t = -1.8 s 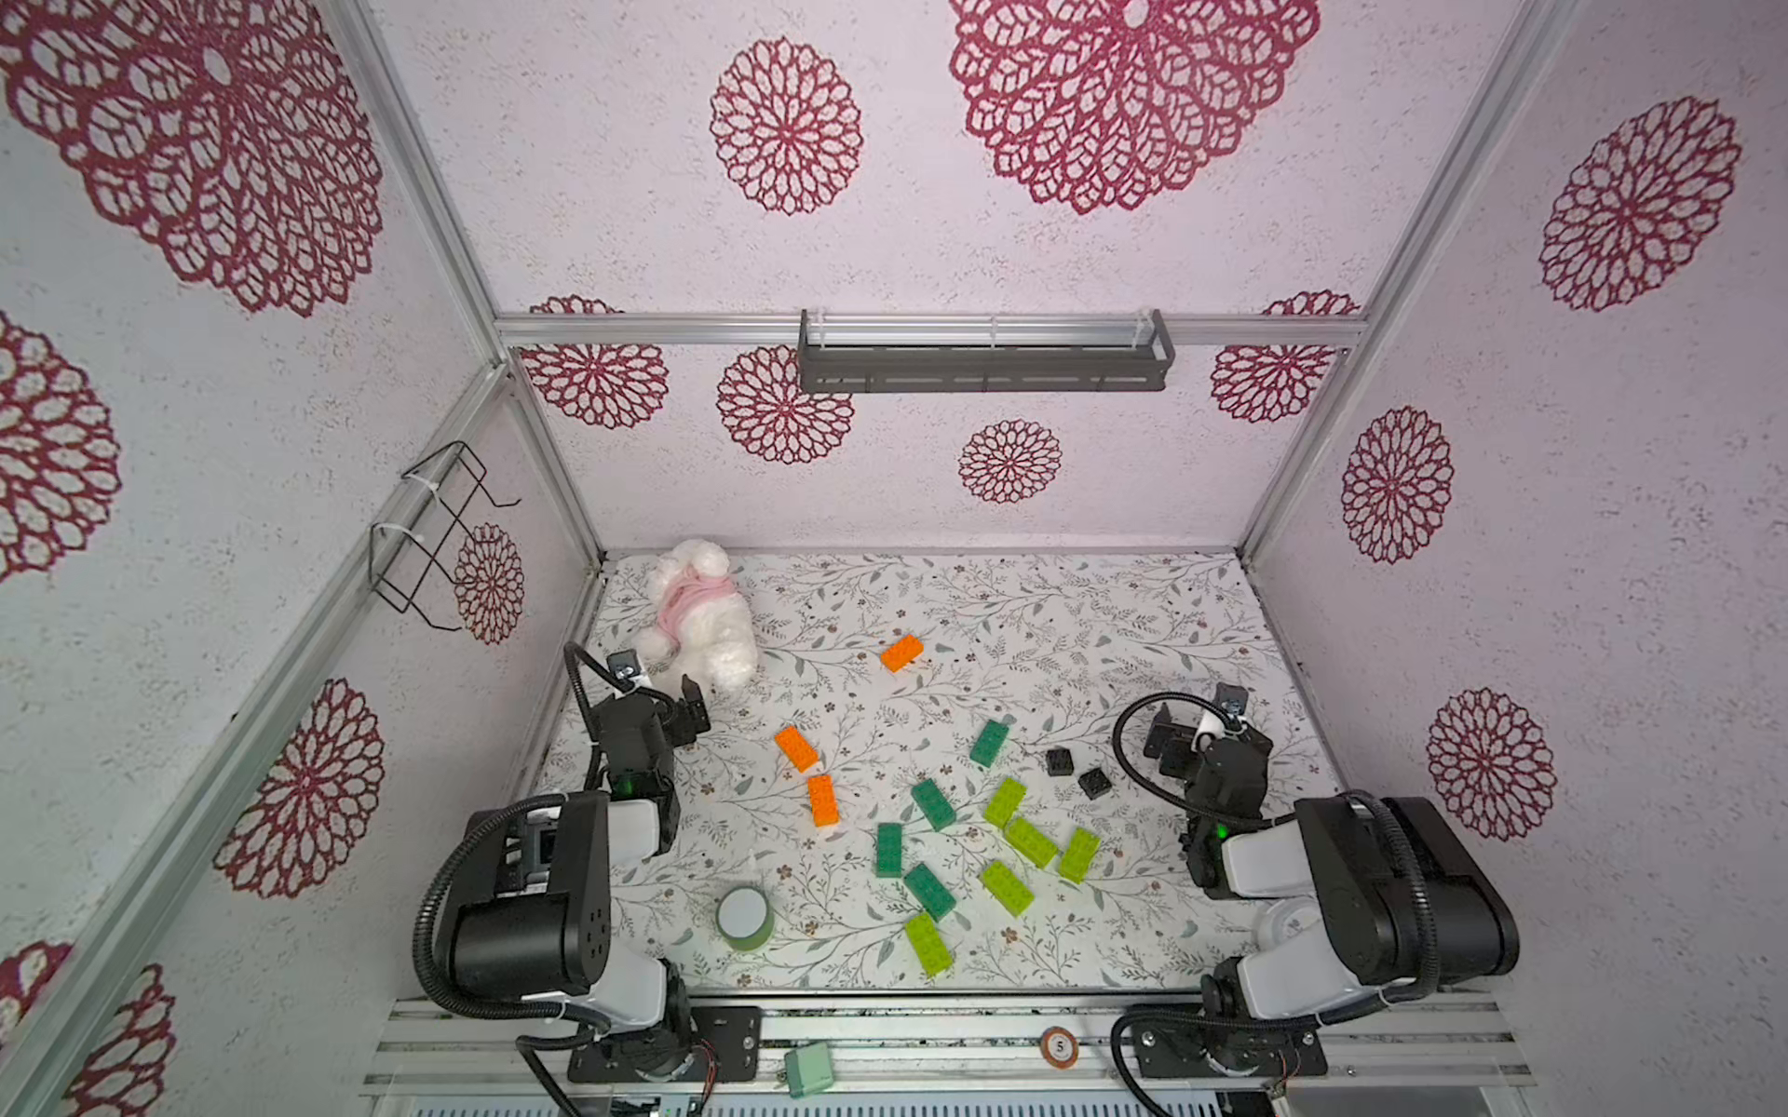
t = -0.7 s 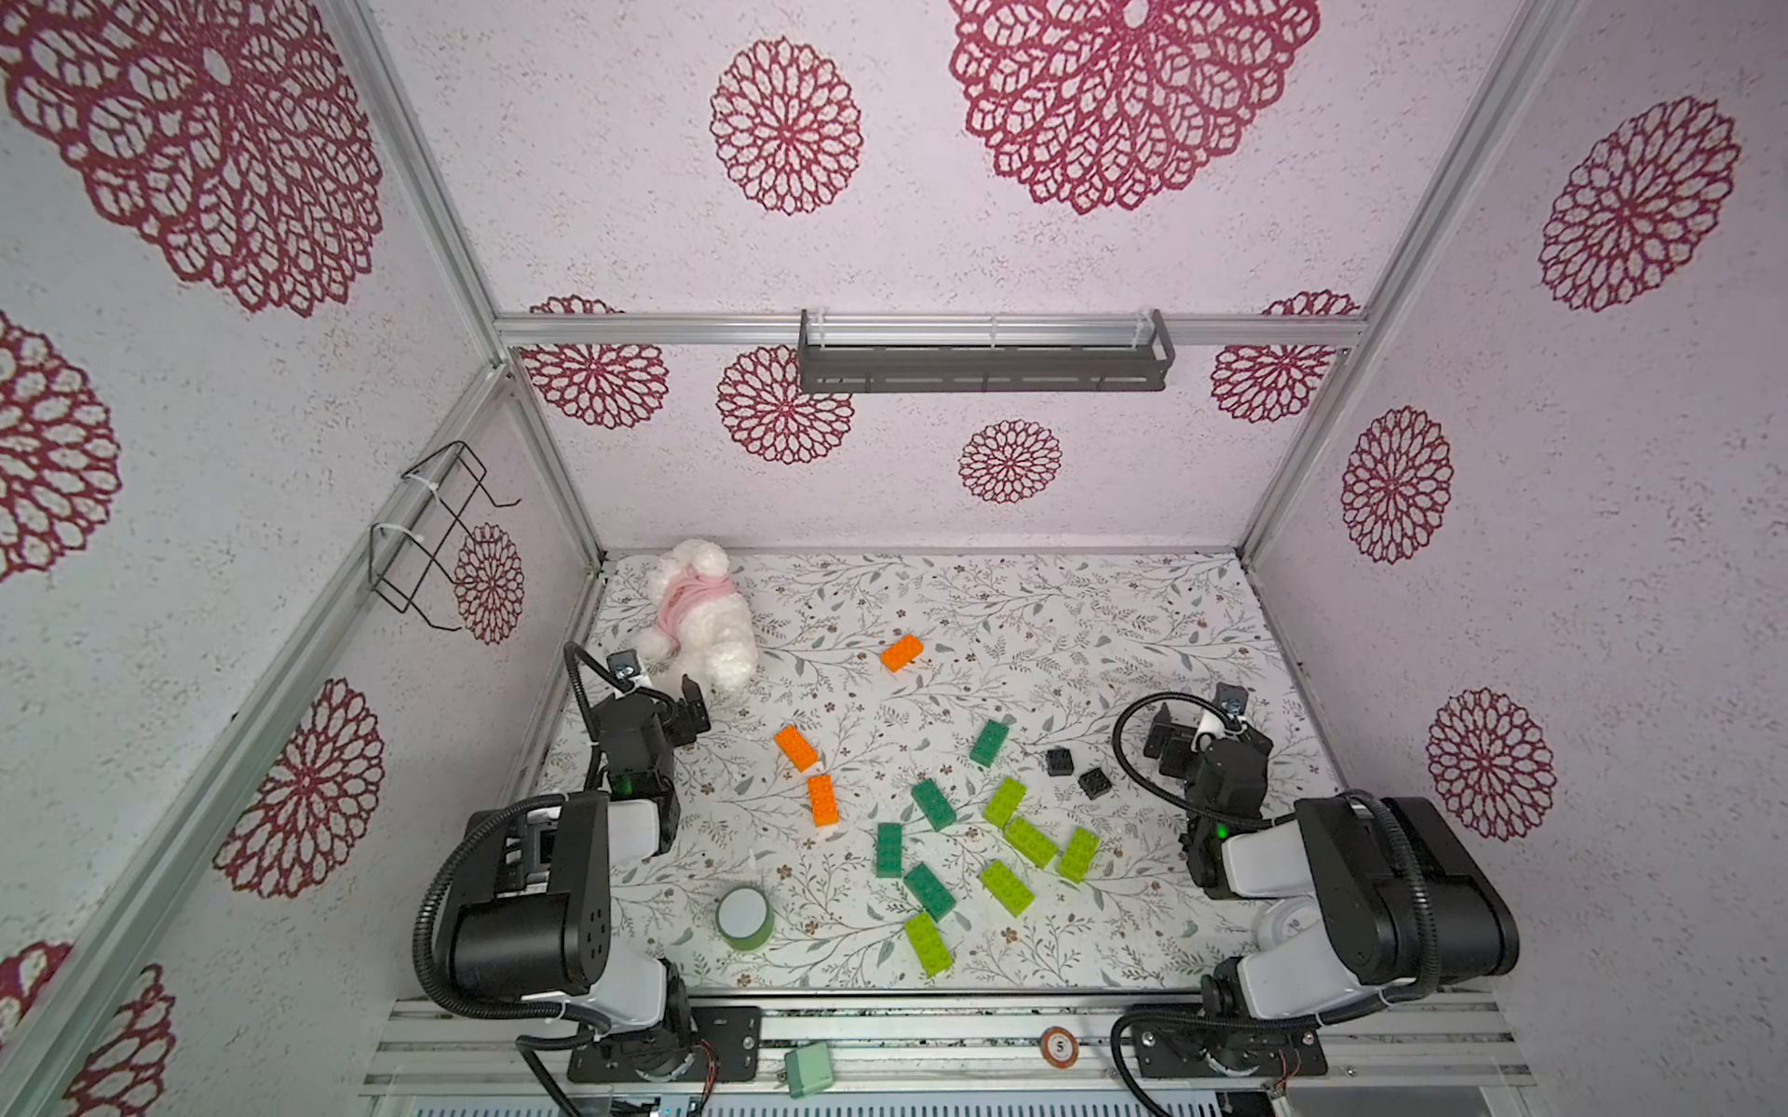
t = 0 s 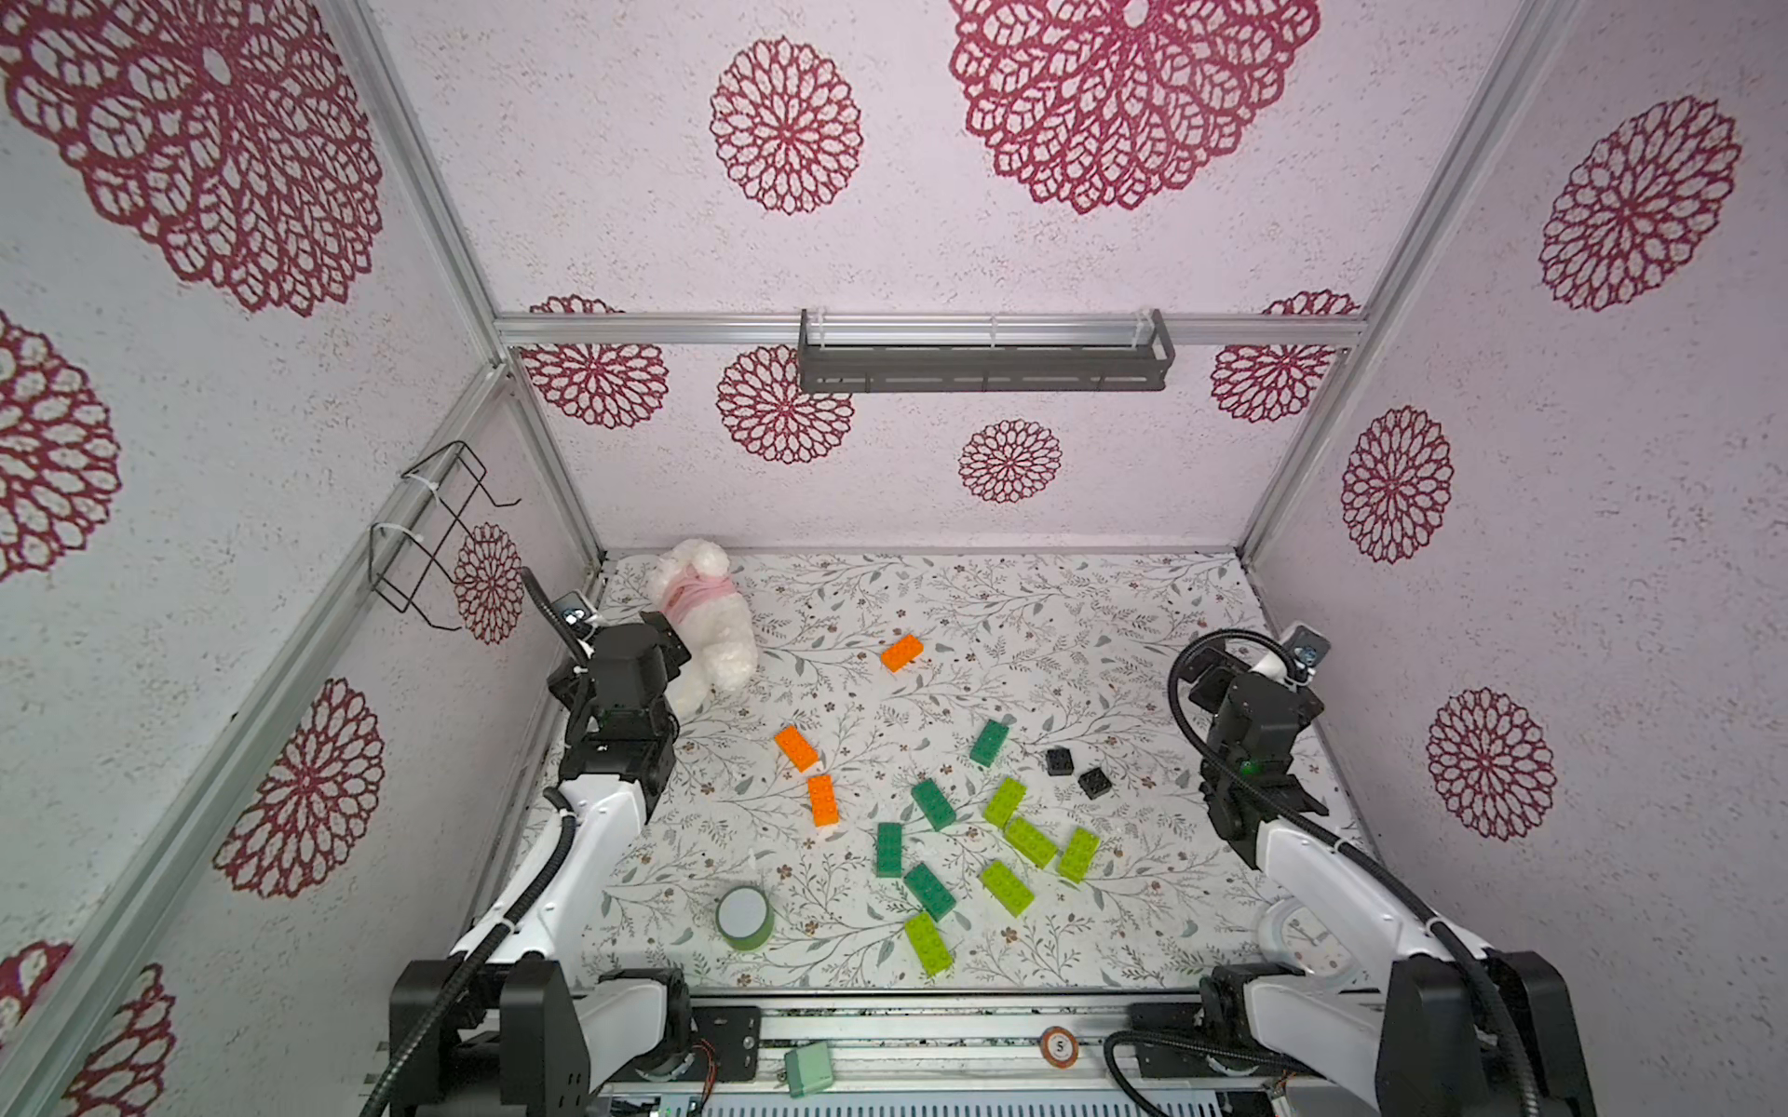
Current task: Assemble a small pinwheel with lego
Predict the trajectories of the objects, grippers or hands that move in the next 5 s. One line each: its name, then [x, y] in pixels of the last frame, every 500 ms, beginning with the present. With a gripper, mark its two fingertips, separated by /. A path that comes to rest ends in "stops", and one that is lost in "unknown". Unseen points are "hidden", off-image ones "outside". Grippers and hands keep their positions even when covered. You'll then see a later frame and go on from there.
lime green lego brick: [1076, 855] [1076, 855] [1076, 856] [1076, 858] [1076, 860] [1077, 860] [1078, 860] hidden [1034, 718] stops
robot's left gripper: [571, 662]/[639, 618] [666, 672]/[725, 630] [876, 733]/[945, 747] [874, 735]/[943, 750] [870, 733]/[939, 749] [870, 730]/[939, 746] [864, 728]/[933, 741] [826, 705]/[890, 698] [856, 677]/[915, 678] [859, 693]/[917, 697] [859, 692]/[917, 696]
robot's right gripper: [1220, 636]/[1290, 677] [1167, 677]/[1229, 716] [1072, 810]/[1123, 837] [1071, 837]/[1108, 857] [1070, 843]/[1106, 860] [1068, 845]/[1095, 856] [1066, 849]/[1093, 857] [1044, 773]/[1067, 776] [1021, 709]/[1042, 710] stops

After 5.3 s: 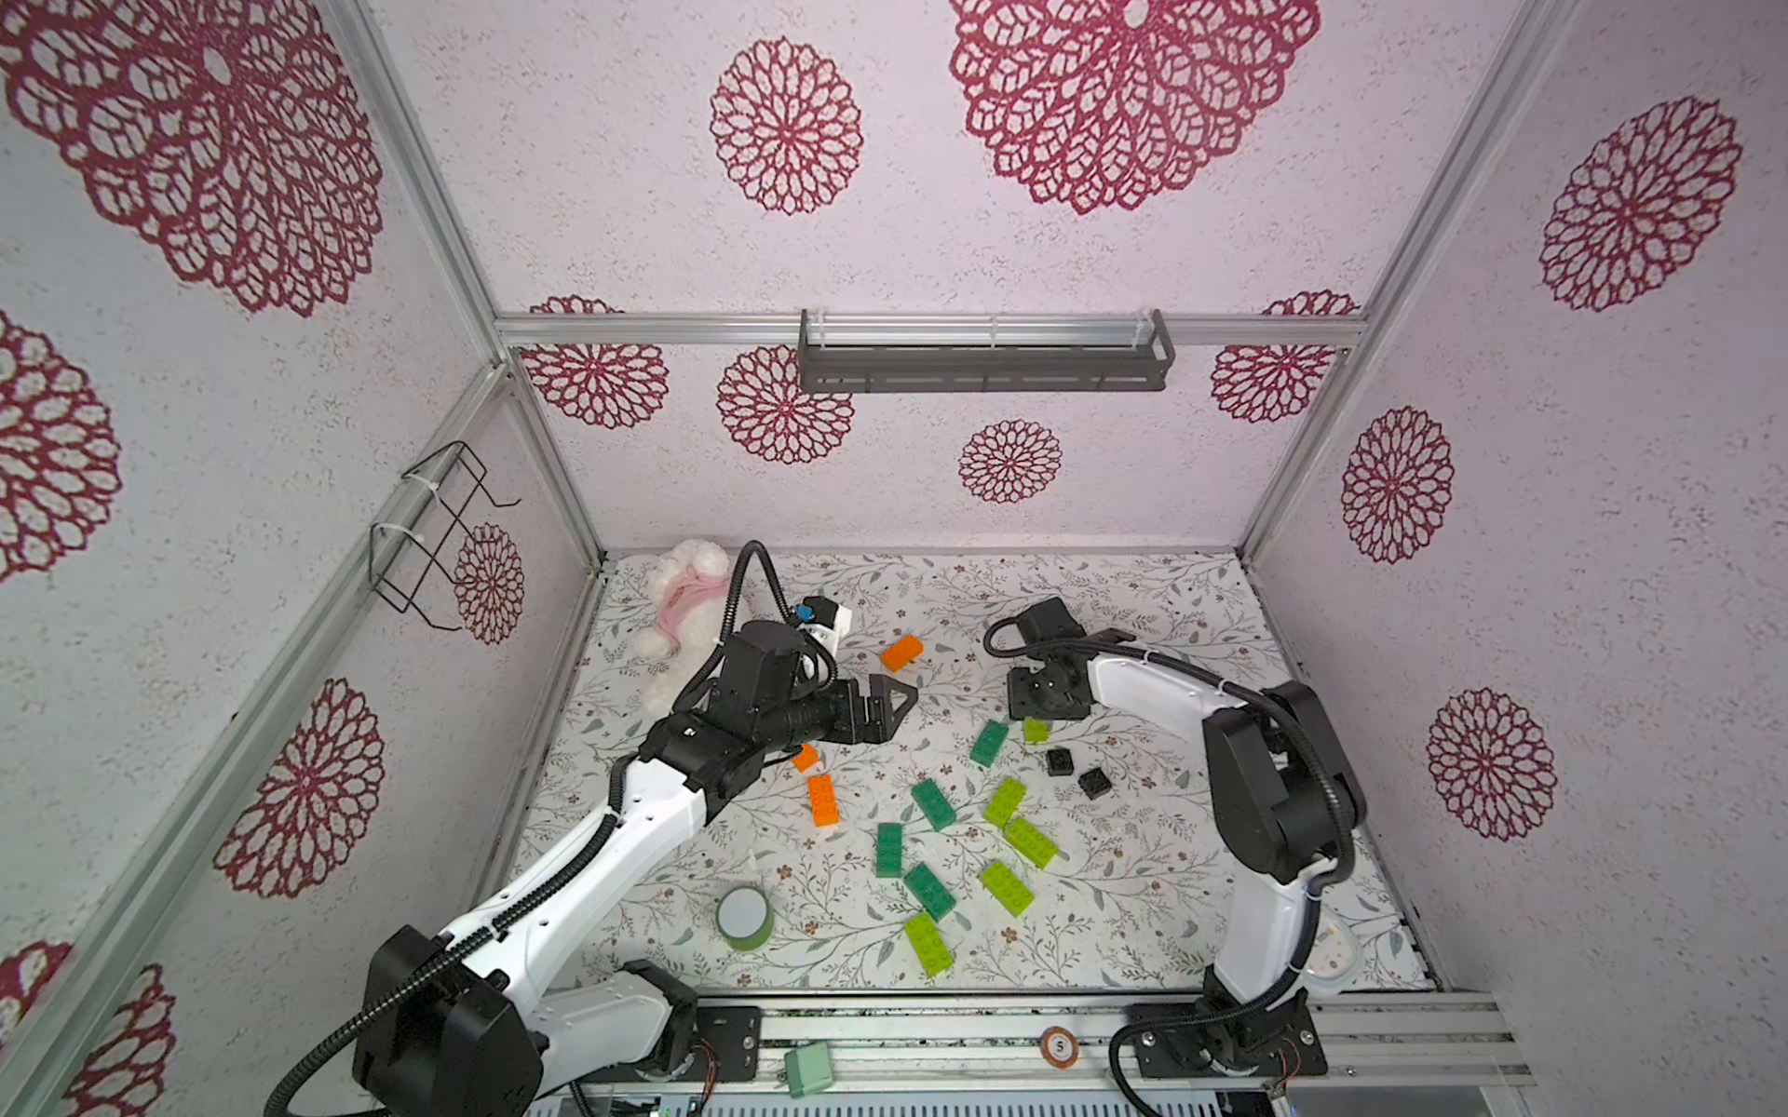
lime green lego brick: [1003, 801] [1003, 801] [1003, 801] [1004, 801] [1011, 772] [1034, 659] [1036, 671] stops
robot's left gripper: [859, 692]/[917, 697] [852, 693]/[913, 703] [858, 697]/[919, 711] [858, 697]/[919, 711] [858, 696]/[919, 711] [855, 694]/[914, 714] [878, 710]/[933, 735] stops
robot's right gripper: [1015, 703]/[1053, 704] [996, 788]/[1040, 795] [986, 789]/[1026, 799] [981, 790]/[1007, 794] [981, 773]/[1003, 774] [1029, 640]/[1050, 642] [1022, 660]/[1041, 660] [1018, 670]/[1036, 670] stops

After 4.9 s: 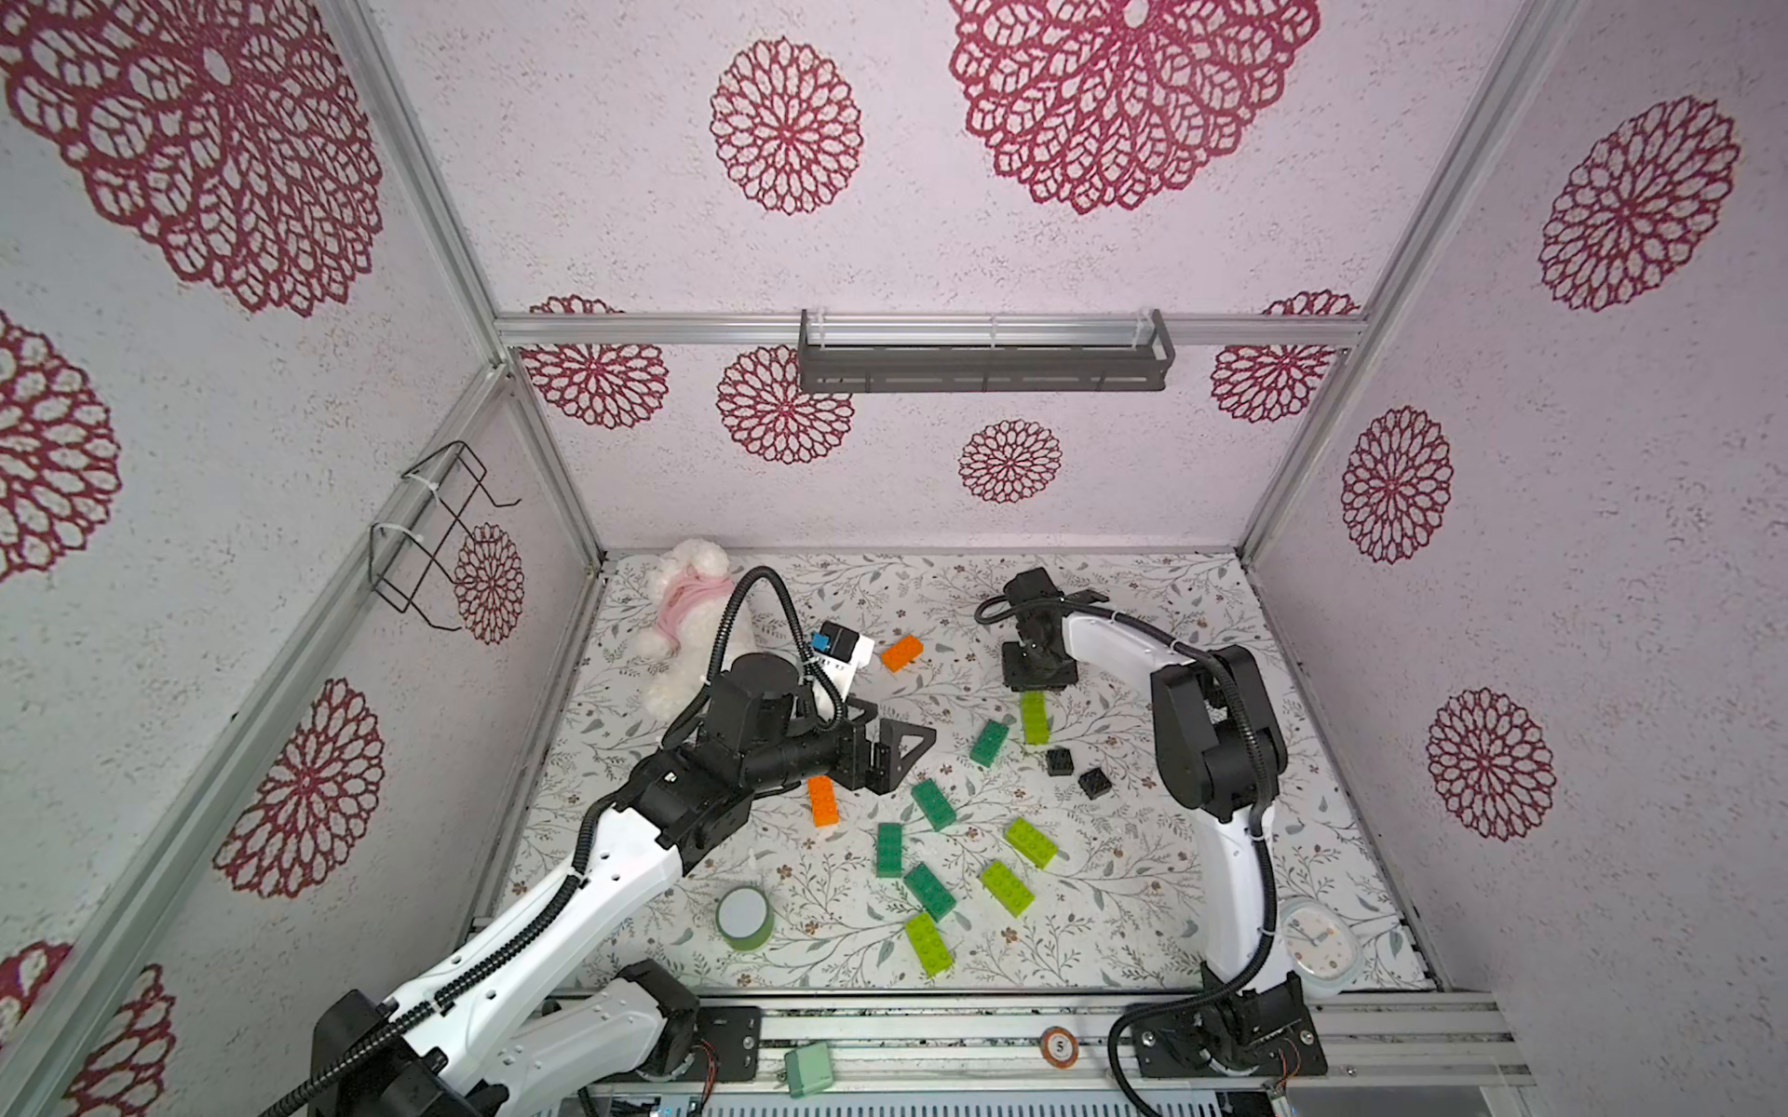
robot's right gripper: [1018, 682]/[1039, 682] [1016, 682]/[1041, 682] [1012, 683]/[1038, 683] [1013, 682]/[1040, 682] [1011, 682]/[1037, 682] [1016, 665]/[1053, 667] [954, 736]/[997, 745] [971, 737]/[1009, 750] [978, 736]/[1004, 746] stops

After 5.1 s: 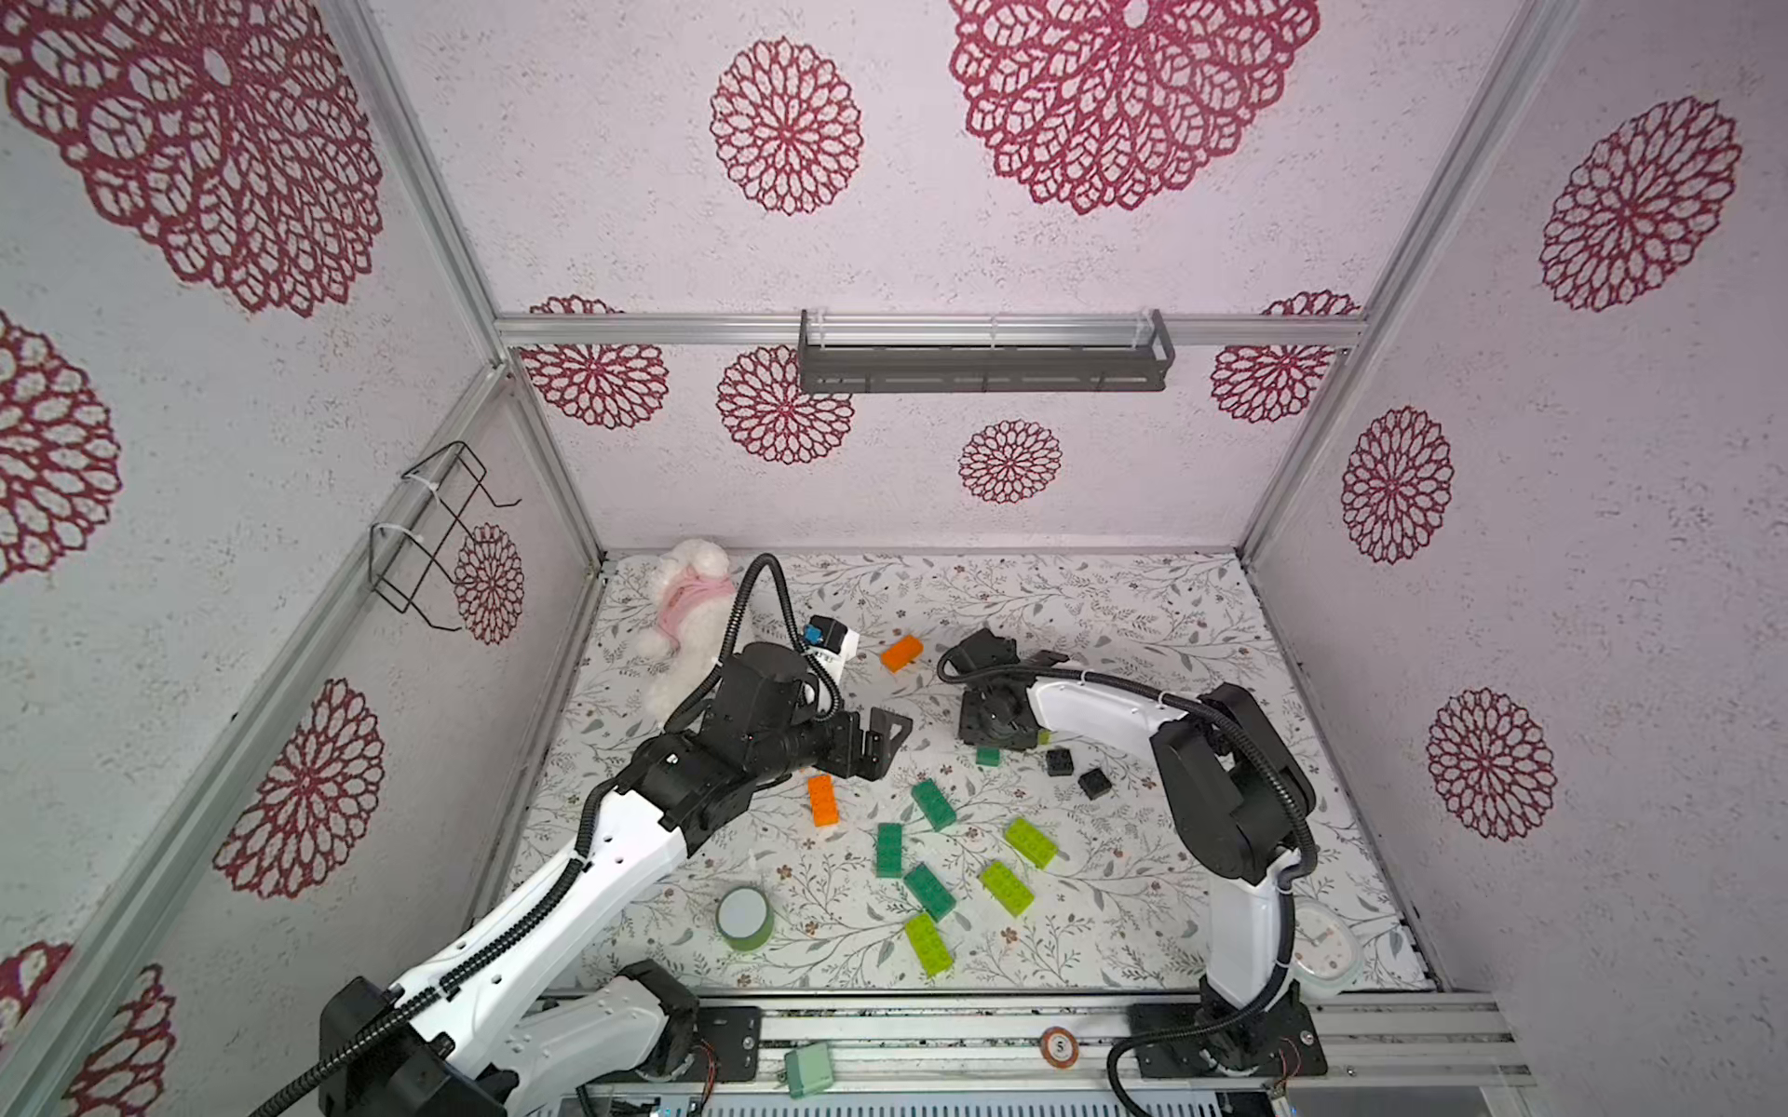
dark green lego brick: [989, 743] [989, 743] [995, 736] [1026, 704] [1051, 680] [1053, 688] stops
robot's right gripper: [976, 729]/[1003, 733] [978, 731]/[1001, 734] [979, 731]/[1001, 734] [978, 729]/[998, 730] [1050, 658]/[1070, 659] [1041, 679]/[1061, 680] stops

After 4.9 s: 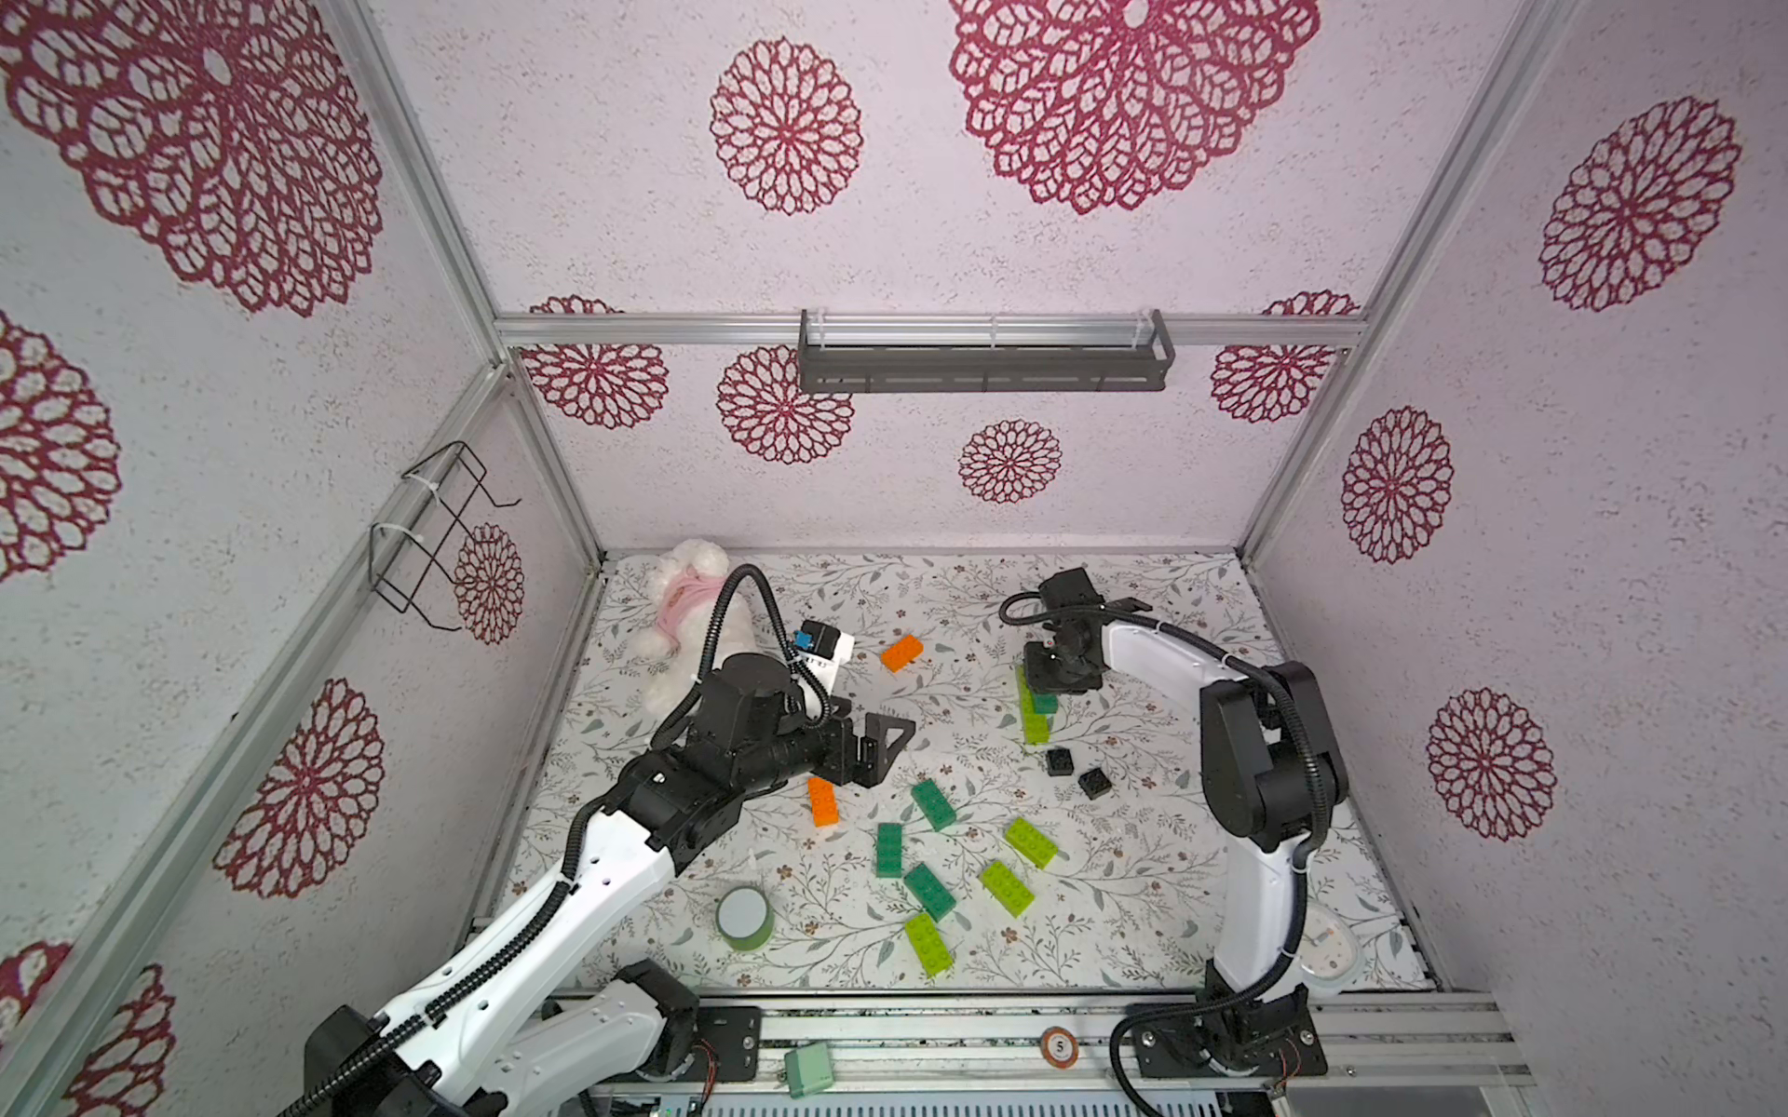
robot's left gripper: [853, 707]/[914, 729] [853, 707]/[914, 729] [853, 707]/[914, 729] [853, 708]/[914, 729] [853, 708]/[914, 729] [853, 709]/[914, 729] [851, 708]/[912, 729] [842, 707]/[906, 724] [832, 679]/[897, 683] [852, 657]/[901, 671] [865, 646]/[898, 662]
robot's right gripper: [1032, 683]/[1051, 683] [1035, 689]/[1054, 689] [1037, 692]/[1056, 692] [1035, 694]/[1054, 694] [1009, 689]/[1028, 689] [999, 694]/[1018, 694] [996, 696]/[1022, 695] [987, 679]/[1032, 679] [1027, 684]/[1092, 690] [1035, 704]/[1093, 715] [1027, 711]/[1081, 724]

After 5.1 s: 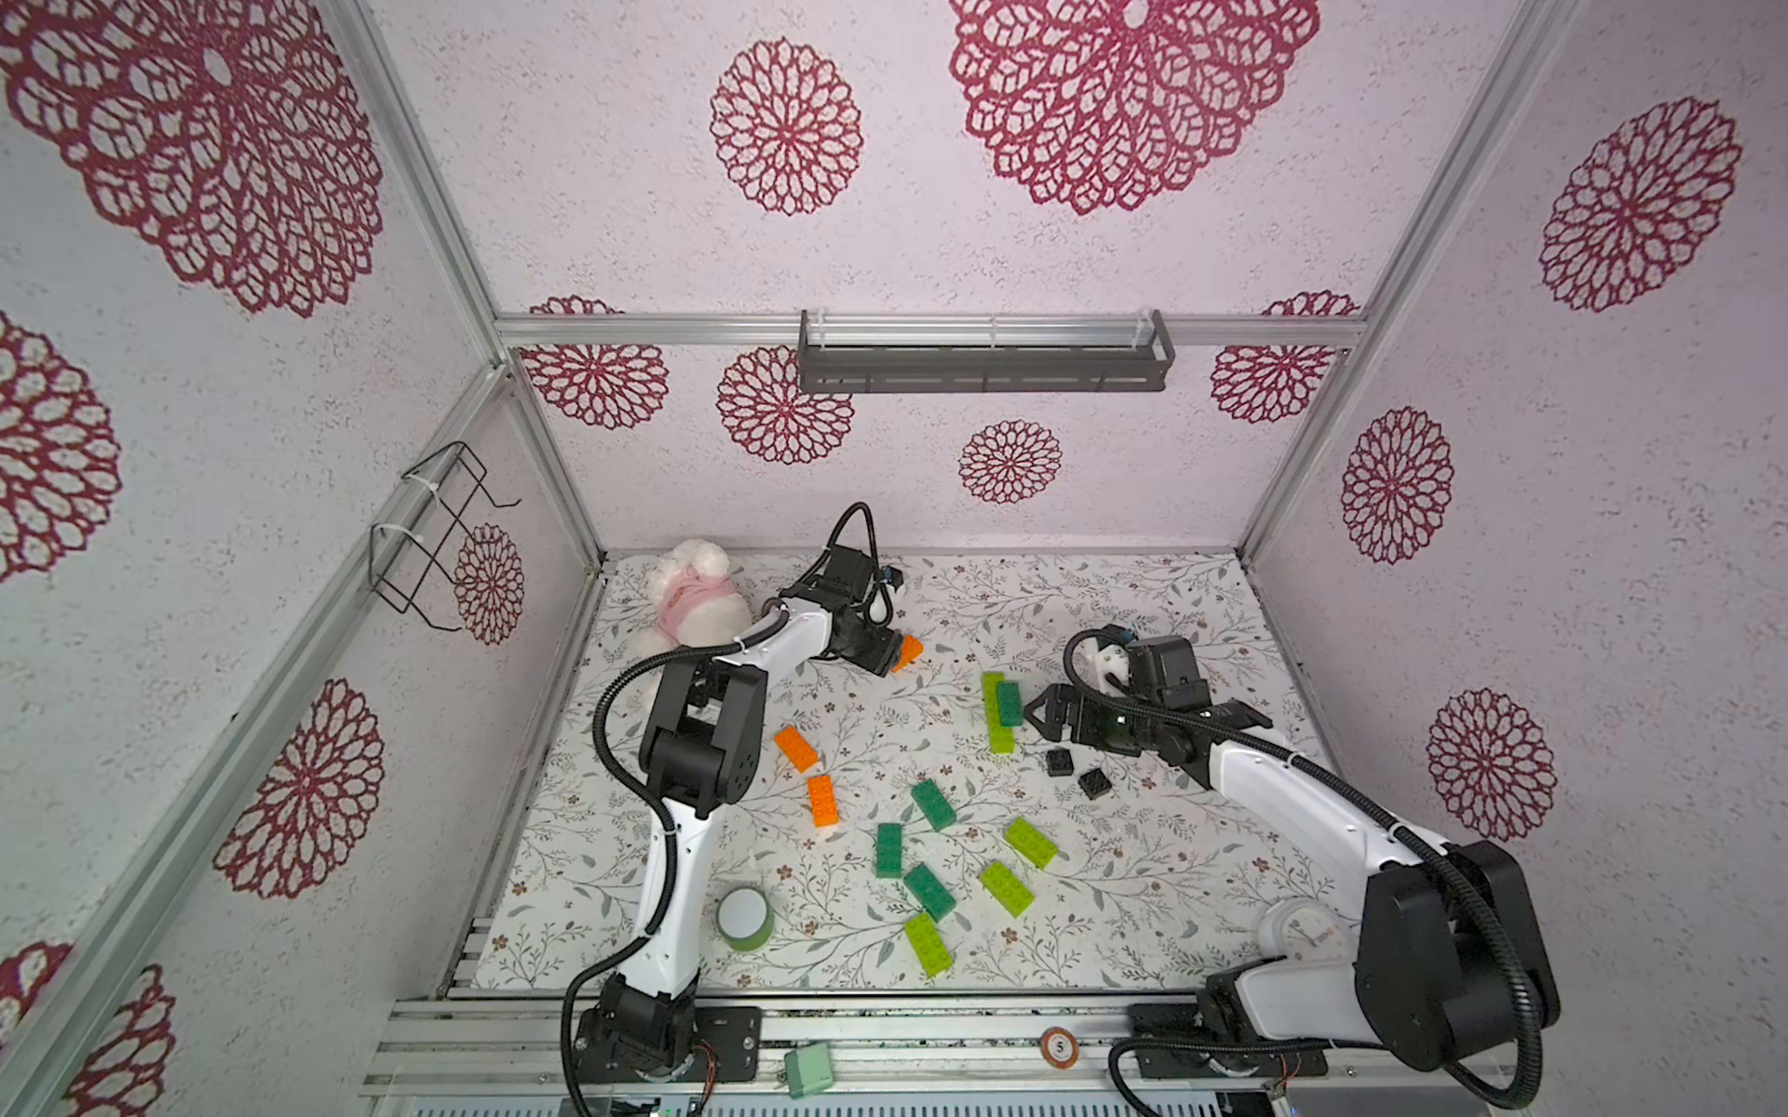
orange lego brick: [900, 651] [900, 651] [905, 651] [911, 662] [918, 674] [926, 688] [936, 706] [949, 717] [961, 715] stops
robot's left gripper: [867, 645]/[898, 660] [876, 649]/[899, 661] [884, 649]/[909, 665] [893, 654]/[910, 665] [897, 678]/[915, 689] [906, 712]/[921, 727] [921, 721]/[935, 737] [932, 720]/[943, 737] [949, 711]/[958, 730] stops
robot's right gripper: [1026, 711]/[1081, 724] [1027, 711]/[1082, 724] [1026, 713]/[1080, 727] [1025, 715]/[1080, 729] [1016, 709]/[1069, 724] [986, 696]/[1030, 713] [962, 691]/[1002, 707] [1006, 682]/[1043, 697] [1010, 704]/[1031, 712] [1007, 700]/[1015, 703] [995, 703]/[1001, 706]

